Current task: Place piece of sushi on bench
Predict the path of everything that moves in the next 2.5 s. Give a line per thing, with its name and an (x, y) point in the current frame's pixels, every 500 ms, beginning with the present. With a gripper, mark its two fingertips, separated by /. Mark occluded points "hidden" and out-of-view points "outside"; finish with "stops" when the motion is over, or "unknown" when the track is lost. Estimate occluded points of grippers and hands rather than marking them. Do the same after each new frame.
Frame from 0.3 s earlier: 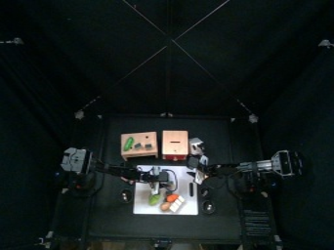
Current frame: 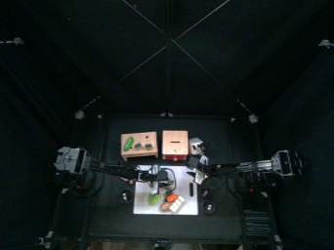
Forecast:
left gripper: (173, 182)/(171, 189) (161, 160)/(158, 167) (149, 143)/(146, 150) (140, 137)/(138, 144) (137, 138)/(135, 144) (137, 139)/(135, 144)

